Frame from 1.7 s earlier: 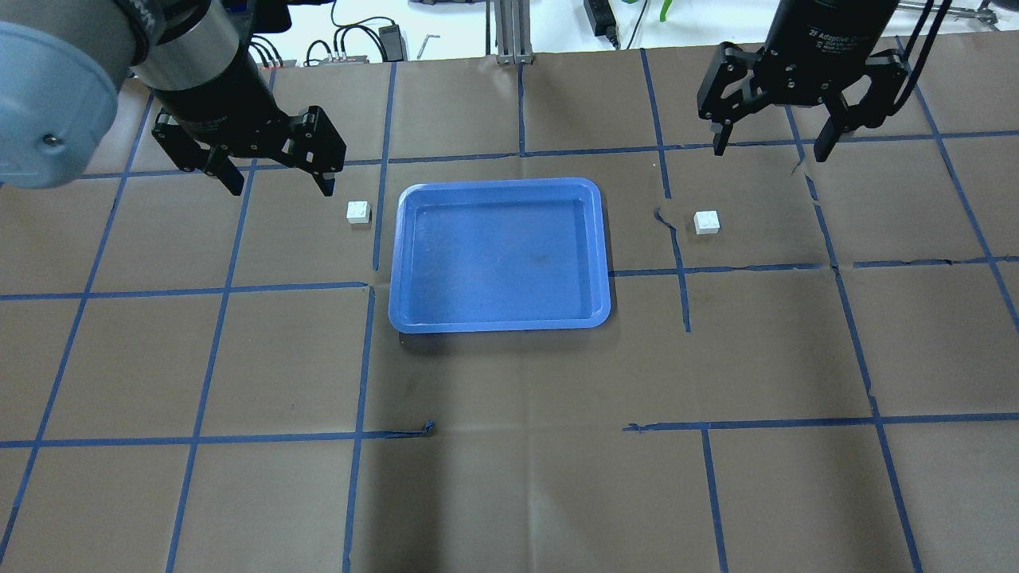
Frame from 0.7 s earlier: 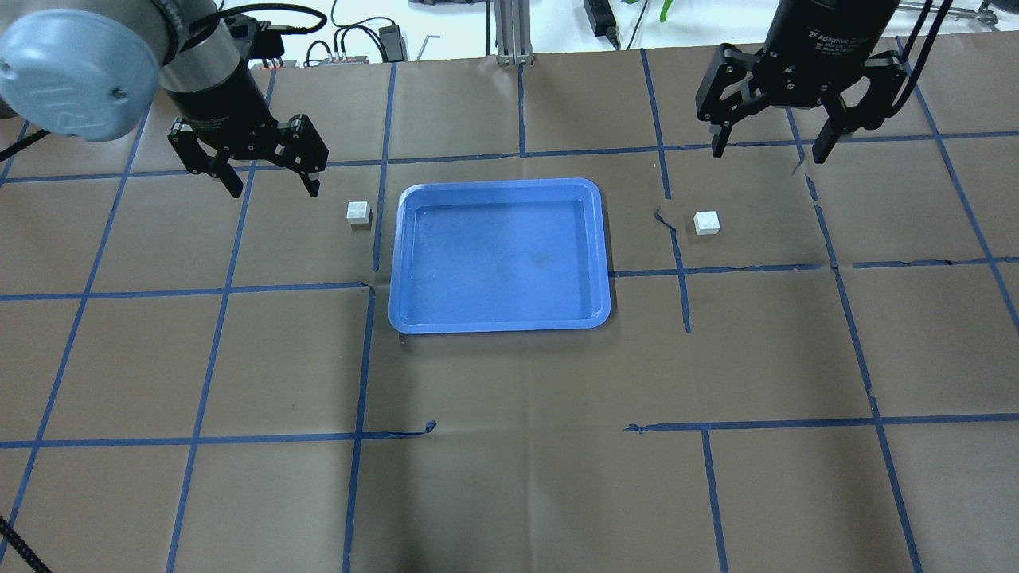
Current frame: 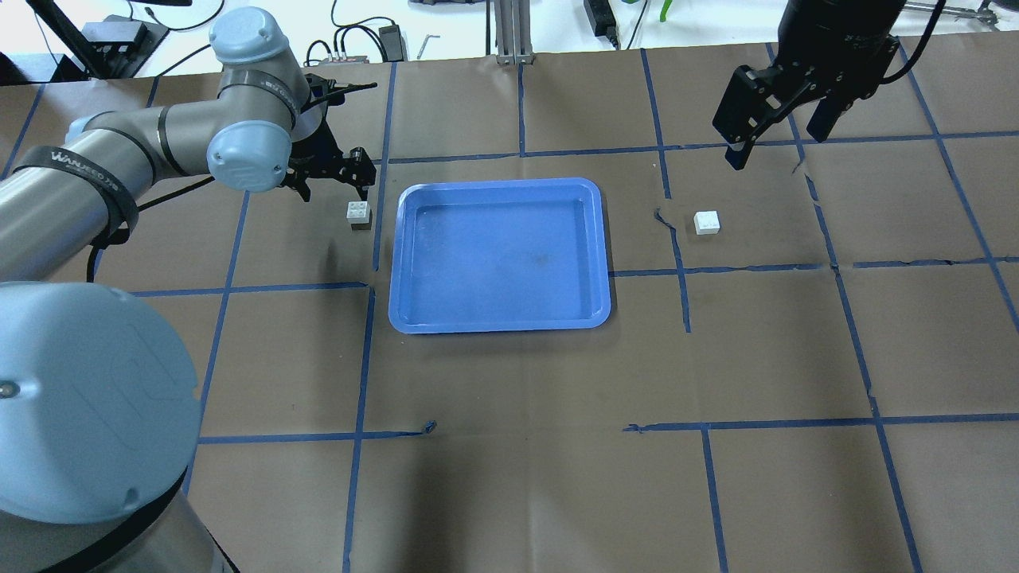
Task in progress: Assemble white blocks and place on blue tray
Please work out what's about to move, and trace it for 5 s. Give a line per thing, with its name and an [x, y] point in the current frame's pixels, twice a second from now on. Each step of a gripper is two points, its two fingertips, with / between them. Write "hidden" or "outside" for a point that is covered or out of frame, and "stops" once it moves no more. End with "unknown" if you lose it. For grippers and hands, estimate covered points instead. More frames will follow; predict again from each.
white block: [358, 213] [358, 213] [352, 212] [346, 205] hidden hidden [486, 253] stops
white block: [707, 223] [707, 223] [707, 223] [707, 223] [707, 223] [707, 223] [707, 223] [707, 223] [707, 223] [697, 220] [686, 218]
robot's left gripper: [312, 198]/[364, 196] [324, 208]/[372, 207] [336, 218]/[369, 217] [341, 211]/[360, 211] [372, 200]/[389, 207] [449, 218]/[459, 234] [483, 247]/[486, 265] [486, 255]/[488, 274] [484, 239]/[488, 283] [467, 203]/[473, 257] [425, 180]/[433, 245]
robot's right gripper: [737, 163]/[811, 138] [776, 162]/[813, 117] [806, 163]/[806, 112] [805, 201]/[796, 149] [759, 234]/[751, 182] [735, 244]/[730, 195] [725, 237]/[719, 189] [715, 241]/[707, 195] [706, 232]/[703, 211] [710, 221]/[708, 202] [709, 211]/[706, 191]

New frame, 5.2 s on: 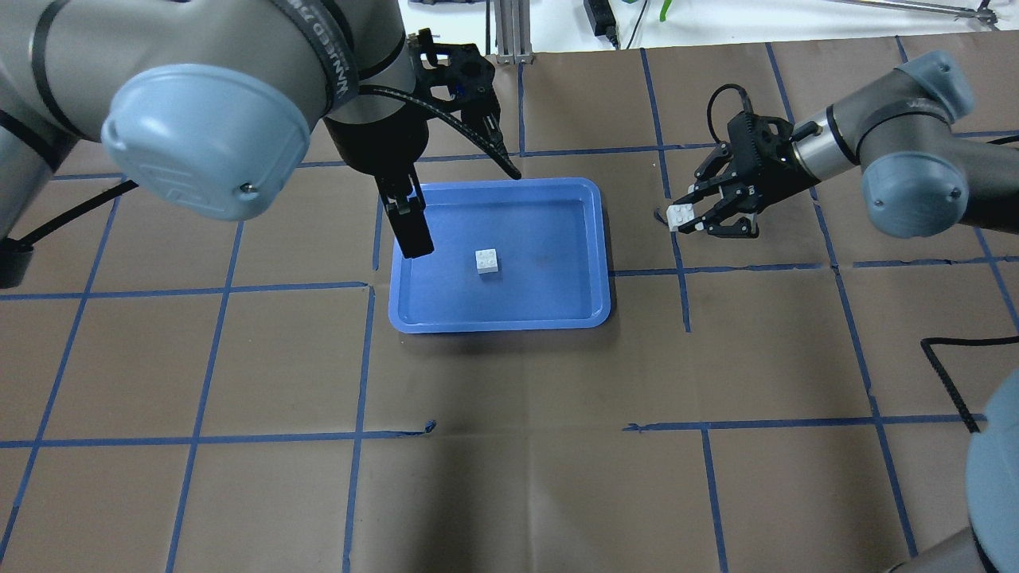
white block: [681, 216] [608, 234] [551, 244] [527, 255] [518, 252] [509, 253] stops
robot's left gripper: [402, 182]/[422, 250] [305, 170]/[370, 210] [224, 170]/[311, 178] [208, 167]/[297, 170] [205, 166]/[294, 168] [200, 165]/[289, 168] [198, 163]/[287, 164] stops
robot's right gripper: [679, 229]/[675, 208] [603, 246]/[602, 226] [544, 255]/[546, 235] [522, 267]/[524, 248] [512, 259]/[514, 241] [506, 261]/[509, 243] [504, 265]/[506, 247] stops

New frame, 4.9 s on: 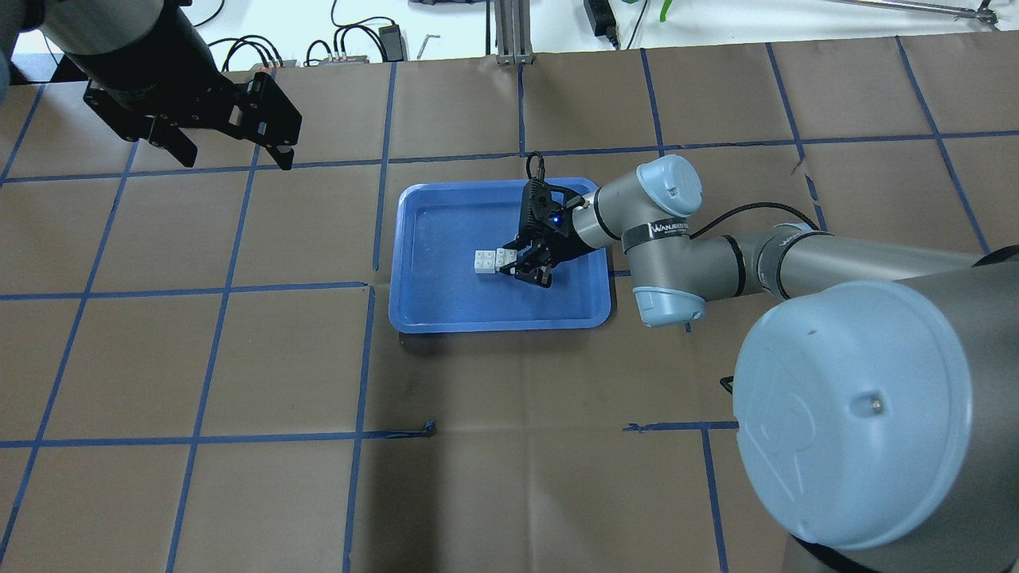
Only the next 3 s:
robot's right gripper: [504, 270]/[506, 251] [503, 271]/[505, 251] [503, 273]/[506, 247] [508, 274]/[521, 228] [541, 262]/[568, 224] [603, 258]/[652, 232] [673, 235]/[746, 227]

